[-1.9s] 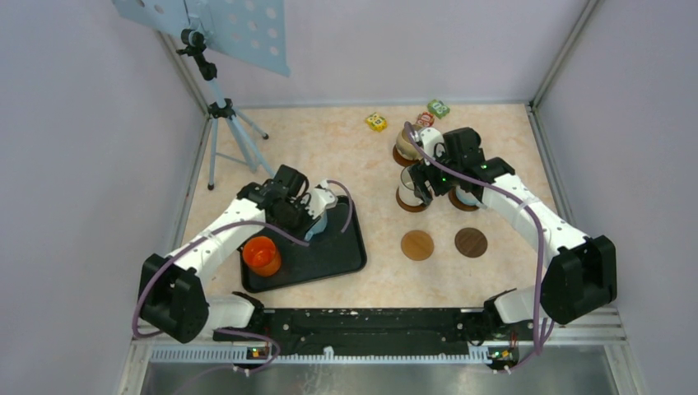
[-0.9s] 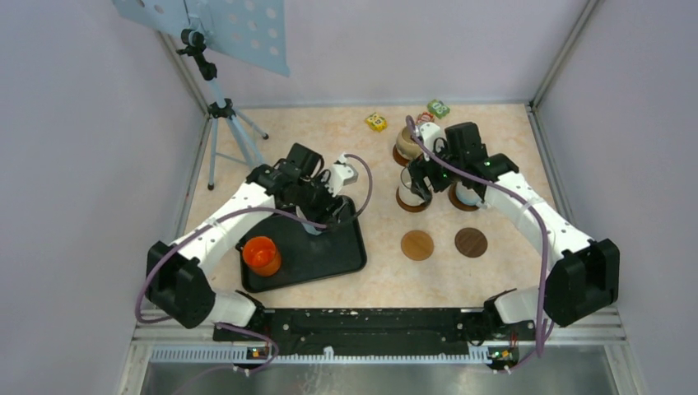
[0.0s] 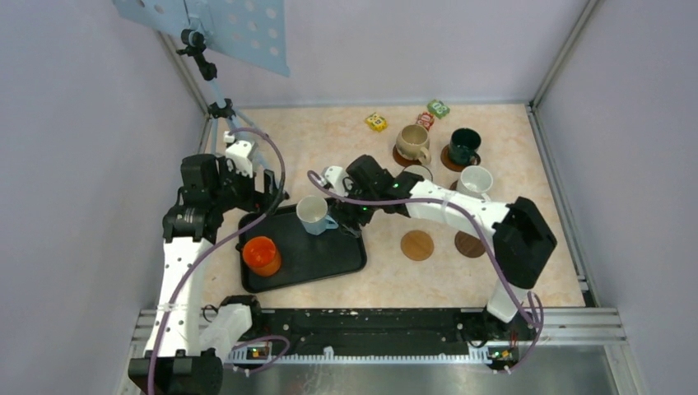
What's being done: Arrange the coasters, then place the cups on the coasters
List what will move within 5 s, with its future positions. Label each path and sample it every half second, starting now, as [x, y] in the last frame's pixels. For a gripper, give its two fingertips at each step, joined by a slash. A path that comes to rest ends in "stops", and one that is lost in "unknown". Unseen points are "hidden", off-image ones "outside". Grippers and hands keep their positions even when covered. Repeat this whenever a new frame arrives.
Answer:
light blue mug: [316, 217] [313, 217] [318, 219] [337, 202] [399, 200] [455, 198] [478, 210] [476, 223] [476, 230] stops
robot's right gripper: [342, 231]/[352, 210] [324, 227]/[332, 209] [327, 220]/[329, 217] [345, 216]/[346, 213] [412, 214]/[413, 211] [467, 210]/[470, 207] [493, 229]/[496, 226] [490, 241]/[492, 239] [490, 243]/[493, 240] [489, 245]/[494, 242] [487, 253]/[496, 245]

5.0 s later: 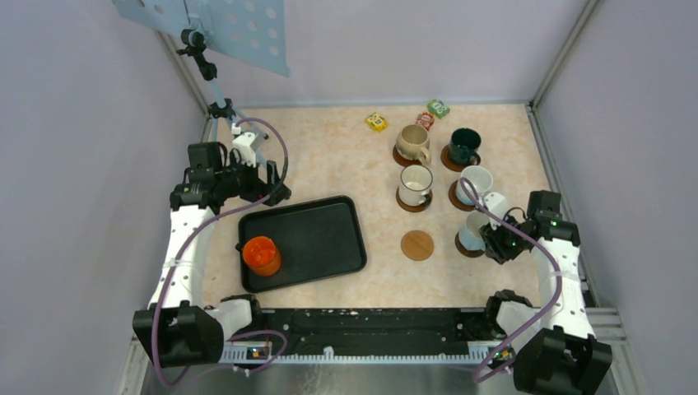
orange mug: [261, 255] [261, 255] [261, 255] [261, 255] [274, 249] [288, 240] [291, 238] [293, 240] [304, 245] [311, 247] [312, 247]
robot's left gripper: [266, 184]/[290, 191] [260, 185]/[284, 195] [233, 205]/[255, 225] [224, 236]/[238, 258] [239, 235]/[251, 259] [272, 232]/[284, 253] [251, 219]/[264, 236] [263, 228]/[268, 236] [279, 249]/[281, 255] [292, 243]/[297, 255] [334, 234]/[333, 260]
robot's right gripper: [487, 253]/[496, 246] [489, 252]/[507, 236] [481, 213]/[500, 197] [452, 202]/[469, 184] [446, 196]/[463, 177] stops

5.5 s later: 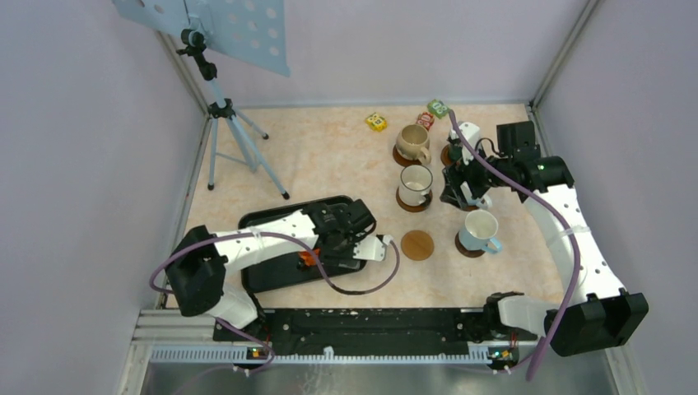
orange mug: [312, 247] [293, 235] [285, 230] [285, 230] [285, 230] [285, 230] [282, 231] [303, 225] [358, 223] [408, 224] [418, 228]
robot's left gripper: [332, 232]/[329, 256] [304, 205]/[308, 226] [281, 176]/[298, 195] [239, 188]/[267, 195] [220, 190]/[250, 190] [213, 187]/[243, 186] [216, 188]/[245, 186] [234, 186]/[259, 189] [238, 187]/[263, 190] stops
robot's right gripper: [441, 198]/[459, 179] [441, 197]/[459, 179] [412, 200]/[428, 179] [338, 230]/[349, 204] [294, 250]/[306, 228] [290, 250]/[302, 235] [296, 243]/[299, 240] [319, 240]/[321, 238] [378, 227]/[381, 224] [424, 239]/[427, 237] [430, 247]/[433, 246]

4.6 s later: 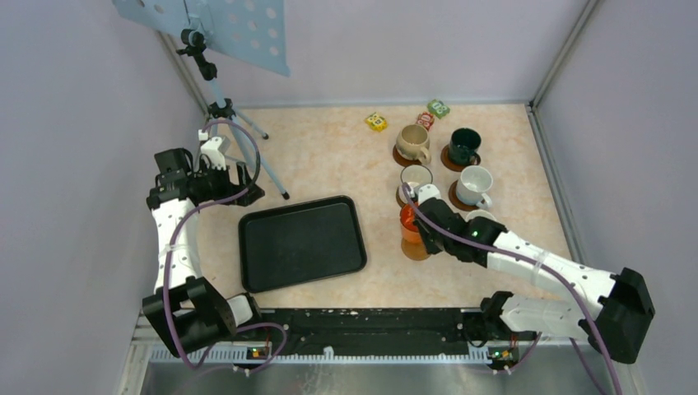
orange mug: [414, 225] [418, 229] [420, 236] [420, 238] [420, 238] hidden hidden hidden hidden [420, 238] [420, 238]
robot's left gripper: [240, 188]/[263, 191] [240, 189]/[263, 192] [241, 190]/[264, 192] [241, 189]/[264, 192] [241, 189]/[264, 191] [240, 188]/[263, 190] [242, 188]/[264, 190] [244, 188]/[266, 190] [249, 188]/[271, 191] [296, 197]/[314, 216] [313, 189]/[321, 209]
robot's right gripper: [426, 238]/[429, 237] [431, 249]/[435, 248] [430, 251]/[433, 250] [427, 252]/[433, 250] [415, 252]/[441, 243] [411, 224]/[423, 210] [408, 255]/[409, 254] [419, 253]/[419, 252] [427, 252]/[427, 252] [407, 243]/[410, 231] [412, 221]/[418, 209]

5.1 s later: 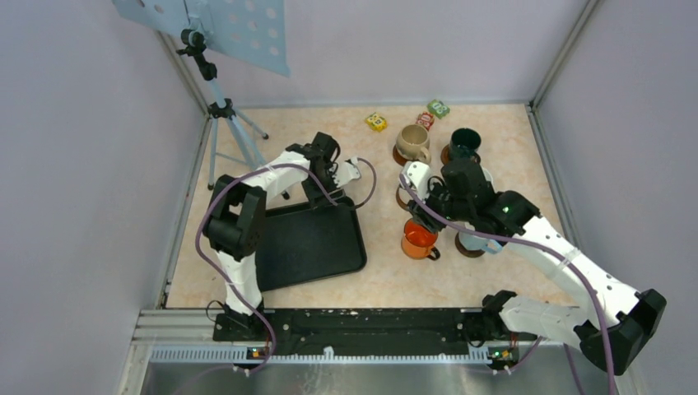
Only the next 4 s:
black rectangular tray: [302, 243] [317, 241] [328, 229] [333, 218] stops
robot's left gripper: [312, 191]/[319, 208] [320, 201]/[320, 201] [318, 191]/[318, 191] [308, 190]/[308, 190] [302, 190]/[302, 190] [295, 189]/[300, 189] [286, 182]/[310, 181] [300, 178]/[326, 187] [287, 178]/[314, 195]
robot's right gripper: [413, 219]/[420, 207] [415, 217]/[421, 206] [415, 217]/[422, 205] [415, 217]/[421, 206] [414, 218]/[421, 207] [413, 219]/[419, 208] [411, 221]/[420, 206] [416, 217]/[433, 196] [450, 193]/[477, 178]

